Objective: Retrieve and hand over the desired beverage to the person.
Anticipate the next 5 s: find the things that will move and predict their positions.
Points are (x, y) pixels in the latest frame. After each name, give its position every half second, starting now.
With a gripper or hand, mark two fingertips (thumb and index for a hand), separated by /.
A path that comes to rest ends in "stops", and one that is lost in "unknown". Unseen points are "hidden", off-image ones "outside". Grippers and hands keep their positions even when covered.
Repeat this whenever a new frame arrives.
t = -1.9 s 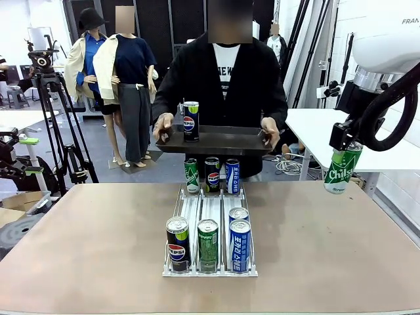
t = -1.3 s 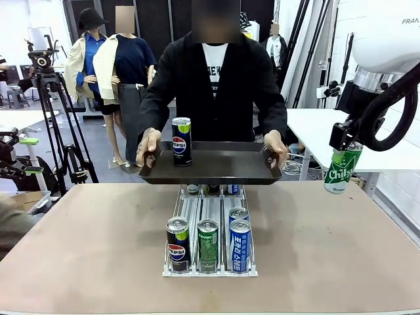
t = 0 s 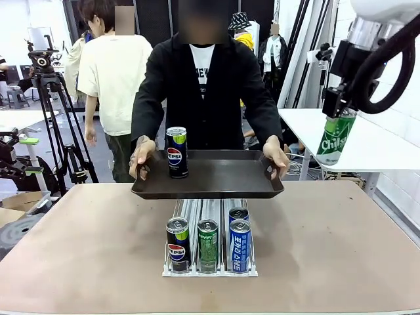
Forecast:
green Chilsung cider can: (336, 136) (299, 120) (264, 118) (240, 131) (233, 142) (231, 147) (230, 149) (231, 154) (232, 156) (233, 152) (232, 151)
robot's right gripper: (343, 124)/(328, 129) (304, 108)/(290, 113) (268, 105)/(256, 109) (244, 120)/(232, 124) (237, 133)/(225, 139) (236, 138)/(225, 143) (235, 141)/(224, 146) (236, 131)/(224, 136) (245, 114)/(227, 121) (250, 112)/(232, 119) (250, 112)/(231, 119)

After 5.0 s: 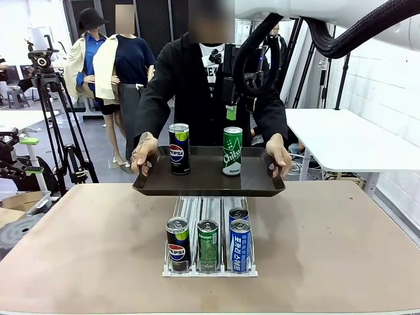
green Chilsung cider can: (232, 151) (232, 150) (232, 148) (232, 146) (234, 122) (249, 98) (282, 96) (308, 104) (321, 108) (332, 116) (333, 116)
black Pepsi can: (180, 149) (179, 148) (179, 146) (180, 143) (186, 120) (211, 96) (257, 98) (306, 108) (326, 114) (339, 121) (340, 121)
dark rectangular serving tray: (209, 171) (209, 171) (209, 168) (209, 165) (213, 141) (234, 114) (276, 110) (312, 117) (328, 120) (336, 127) (337, 127)
human hand on the left: (140, 163)/(135, 174) (140, 163)/(134, 173) (140, 160)/(135, 170) (140, 157)/(136, 167) (151, 132)/(145, 142) (186, 105)/(180, 116) (243, 107)/(242, 118) (308, 120)/(304, 128) (334, 123)/(330, 130) (348, 128)/(346, 135) (301, 144)/(297, 151)
human hand on the right: (282, 165)/(283, 177) (281, 164)/(283, 177) (280, 161)/(282, 174) (279, 157)/(282, 171) (275, 134)/(280, 146) (280, 106)/(285, 116) (294, 100)/(299, 108) (300, 103)/(301, 109) (313, 107)/(313, 112) (322, 115)/(321, 120) outside
robot's right gripper: (250, 112)/(231, 119) (250, 112)/(231, 119) (252, 112)/(233, 116) (273, 135)/(251, 128) (306, 161)/(287, 146) (314, 176)/(301, 157) (321, 183)/(317, 159) (340, 184)/(342, 158) (350, 183)/(355, 156) stops

